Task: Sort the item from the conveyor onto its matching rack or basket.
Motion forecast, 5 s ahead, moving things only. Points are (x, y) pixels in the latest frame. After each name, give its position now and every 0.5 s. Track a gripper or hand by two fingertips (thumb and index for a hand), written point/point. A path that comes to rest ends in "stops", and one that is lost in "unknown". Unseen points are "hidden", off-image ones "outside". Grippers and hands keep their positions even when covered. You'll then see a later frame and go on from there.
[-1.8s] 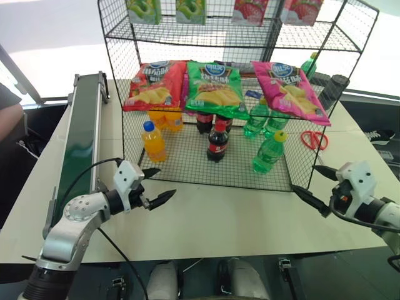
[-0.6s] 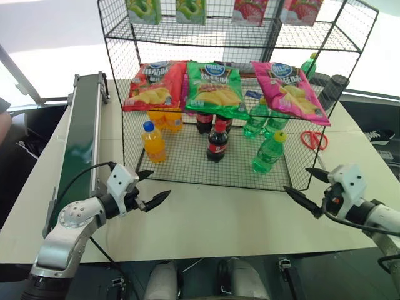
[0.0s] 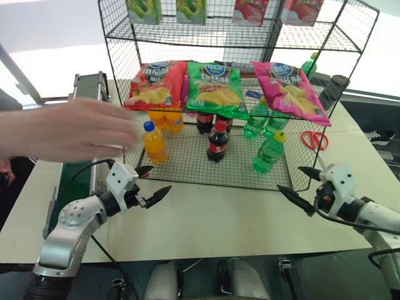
green soda bottle with yellow cap: (269, 153) (269, 153) (262, 147) (161, 110) (11, 63) (48, 69) (75, 74) (74, 82) (72, 91) (69, 101) (66, 112)
left gripper: (154, 166)/(172, 186) (152, 167)/(171, 186) (151, 166)/(170, 184) (150, 167)/(169, 185) (142, 165)/(163, 180) (90, 167)/(119, 170) (59, 168)/(92, 164) (57, 169)/(88, 163) (45, 173)/(78, 164) (45, 172)/(78, 164) (41, 172)/(74, 164)
right gripper: (298, 167)/(276, 184) (299, 169)/(278, 186) (296, 171)/(276, 188) (292, 171)/(273, 189) (282, 169)/(264, 187) (263, 159)/(246, 175) (232, 160)/(217, 183) (214, 166)/(200, 191) (212, 167)/(199, 193) (210, 169)/(197, 195) (208, 168)/(196, 195)
hand on the left: (14, 177)/(8, 186) (22, 171)/(17, 176) (25, 168)/(18, 171) (19, 173)/(12, 177) (4, 183)/(1, 189) (3, 183)/(0, 189) (4, 181)/(0, 188) (11, 178)/(6, 184) (12, 116)/(3, 132) (26, 107)/(34, 112) (18, 102)/(19, 116)
hand on the right: (122, 152)/(139, 141) (269, 154)/(281, 151) (263, 141)/(277, 138) (259, 133)/(275, 129) outside (62, 57)/(71, 50) outside outside (16, 100)/(23, 105) (19, 99)/(31, 99) (53, 120)/(59, 123)

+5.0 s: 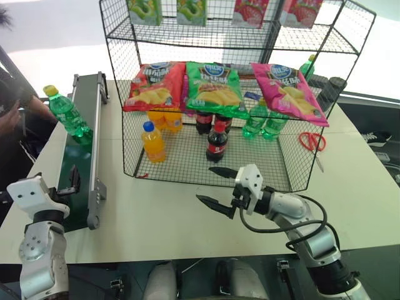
green soda bottle with yellow cap: (66, 112) (63, 126) (60, 139) (56, 154) (53, 170) (61, 147) (155, 159) (198, 166) (199, 166) (241, 158) (265, 146)
left gripper: (41, 172)/(74, 164) (39, 173)/(73, 166) (38, 173)/(72, 167) (41, 172)/(74, 166) (42, 174)/(74, 166) (51, 154)/(88, 150) (149, 159)/(168, 175) (193, 162)/(205, 186) (193, 159)/(208, 189) (175, 166)/(191, 190) (173, 163)/(191, 184)
right gripper: (208, 168)/(196, 195) (206, 169)/(194, 197) (203, 170)/(192, 199) (202, 171)/(192, 199) (202, 170)/(192, 199) (209, 166)/(198, 194) (203, 157)/(192, 185) (203, 154)/(192, 180) (203, 156)/(192, 179) (249, 151)/(231, 162) (274, 146)/(254, 144)
hand on the left: (18, 102)/(19, 116) (21, 104)/(22, 120) (24, 106)/(26, 124) (24, 106)/(26, 124) (23, 106)/(26, 124) (22, 105)/(24, 123) outside (31, 136)/(24, 148) (30, 132)/(35, 138) (31, 136)/(39, 137) (31, 135)/(39, 137)
hand on the right: (53, 120)/(59, 123) (54, 120)/(60, 122) (55, 120)/(61, 122) (55, 122)/(61, 124) (50, 133)/(54, 135) (53, 121)/(59, 123) (52, 118)/(58, 121) outside outside outside outside

